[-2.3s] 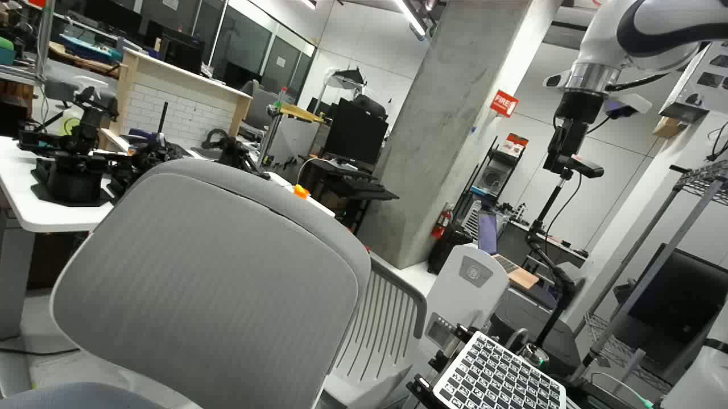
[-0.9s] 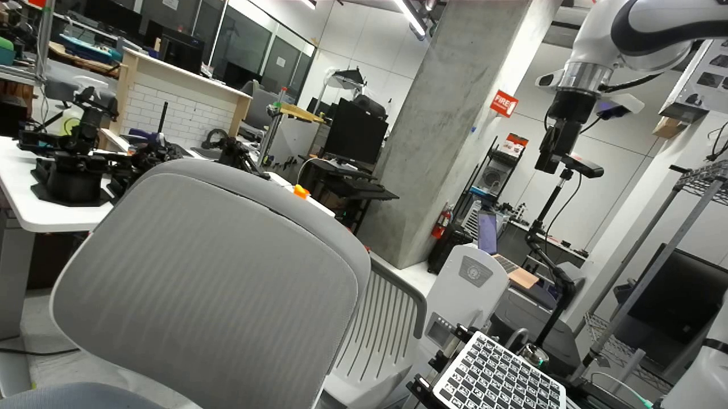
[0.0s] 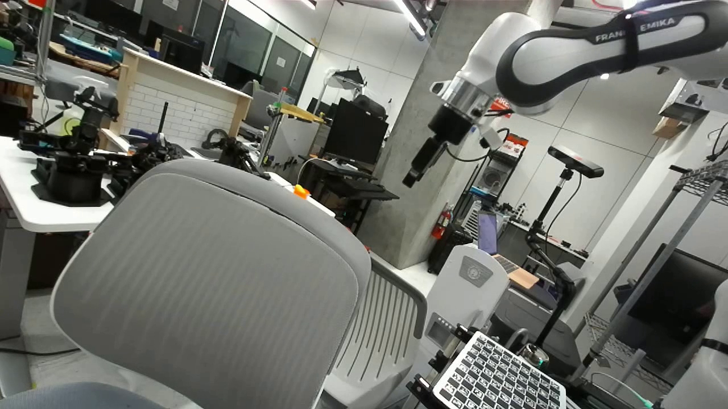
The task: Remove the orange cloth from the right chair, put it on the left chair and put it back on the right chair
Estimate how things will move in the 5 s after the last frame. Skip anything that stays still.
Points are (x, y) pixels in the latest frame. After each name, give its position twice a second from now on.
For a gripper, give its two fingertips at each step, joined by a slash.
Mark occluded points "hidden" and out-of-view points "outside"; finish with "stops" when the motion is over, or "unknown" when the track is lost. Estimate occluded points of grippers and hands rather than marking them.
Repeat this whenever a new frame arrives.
orange cloth: hidden hidden hidden hidden (334, 259) (333, 220) (352, 155) (363, 96) (348, 133) (337, 155) (333, 165)
gripper: (415, 178)/(407, 185) (371, 204)/(348, 209) (356, 220)/(329, 224) (353, 234)/(327, 239) (346, 235)/(334, 238) (347, 197)/(343, 197) (376, 120)/(373, 119) (392, 63)/(389, 61) (373, 102)/(370, 102) (359, 116)/(355, 115) (353, 128)/(349, 128)

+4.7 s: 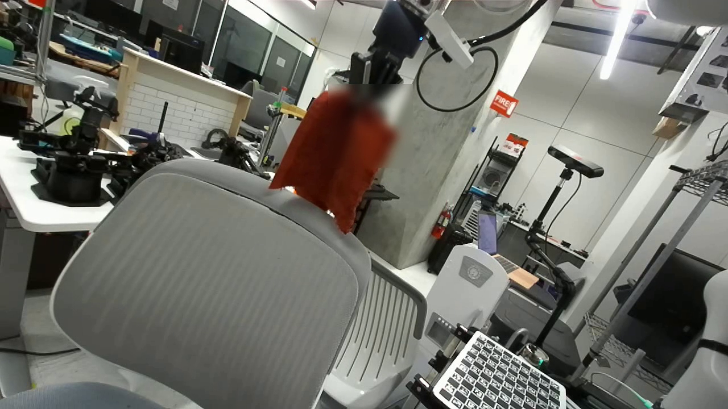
orange cloth: (334, 157) (332, 173) (320, 153) (307, 132) (308, 140) (317, 134) (329, 114) (305, 140) (291, 144) (291, 153) (292, 164)
gripper: (356, 118)/(353, 118) (348, 140)/(344, 140) (339, 142)/(336, 142) (333, 91)/(330, 89) (329, 112)/(325, 112) (347, 88)/(343, 86) (352, 83)/(349, 81) (330, 107)/(326, 106) (314, 109)/(310, 108) (313, 107)/(309, 106) (318, 126)/(314, 125)

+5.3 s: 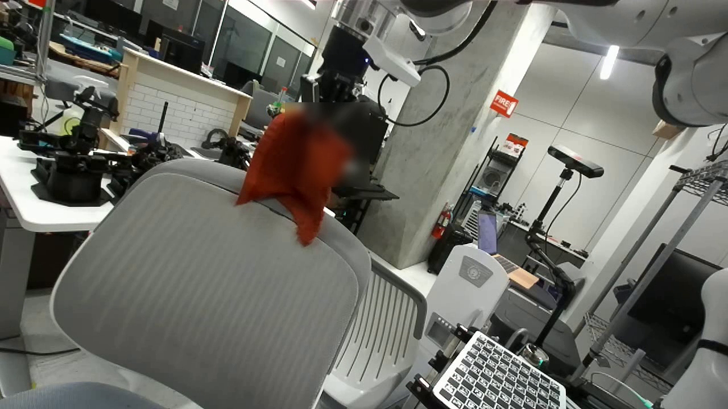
orange cloth: (293, 169) (286, 183) (270, 216) (257, 244) (257, 244) (257, 244) (257, 244) (257, 244) (253, 241) (255, 236) (265, 230)
gripper: (315, 137)/(310, 136) (305, 151)/(301, 151) (305, 167)/(292, 168) (319, 148)/(290, 148) (349, 132)/(326, 130) (346, 137)/(329, 132) (325, 159)/(306, 157) (305, 202)/(283, 206) (300, 206)/(288, 209) (297, 201)/(293, 202) (301, 203)/(298, 204)

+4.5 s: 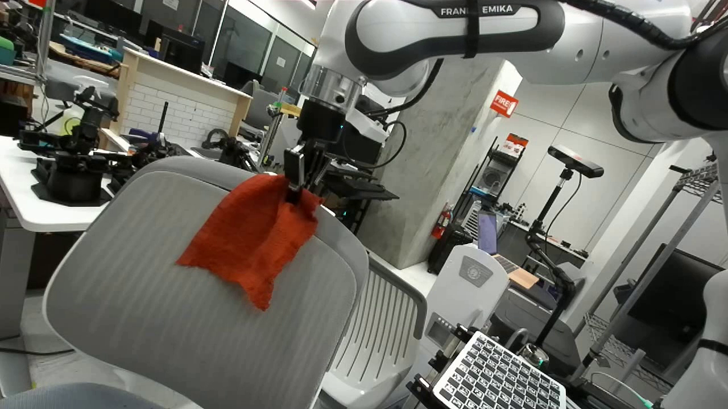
orange cloth: (255, 235) (266, 229) (276, 224) (319, 149) (339, 143) (355, 155) (363, 183) (366, 197) (366, 203) (351, 194) (343, 191)
gripper: (297, 201)/(293, 202) (302, 204)/(299, 205) (316, 178)/(313, 179) (354, 103)/(351, 102) (371, 101)/(369, 101) (384, 115)/(382, 114) (386, 145)/(384, 145) (388, 161)/(386, 161) (387, 166)/(385, 166) (373, 152)/(371, 152) (365, 152)/(363, 152)

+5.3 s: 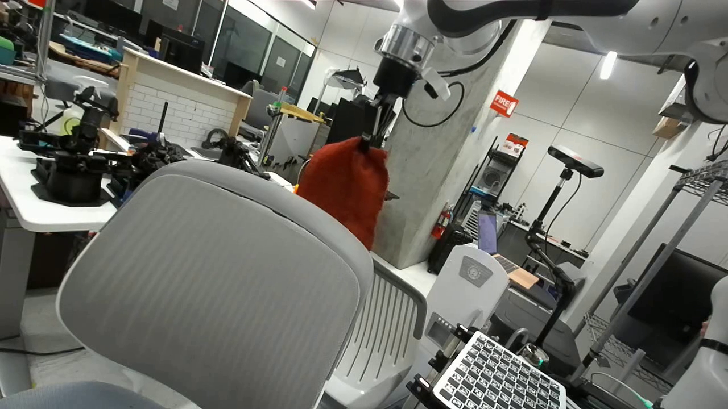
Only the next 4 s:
orange cloth: (341, 192) (351, 185) (360, 189) (354, 196) (346, 201) (342, 208) hidden hidden hidden
gripper: (365, 150)/(363, 150) (376, 146)/(374, 146) (385, 151)/(382, 151) (375, 157)/(373, 157) (367, 161)/(365, 161) (364, 167)/(362, 168) (357, 188)/(355, 189) (354, 207)/(349, 209) (378, 161)/(368, 163)

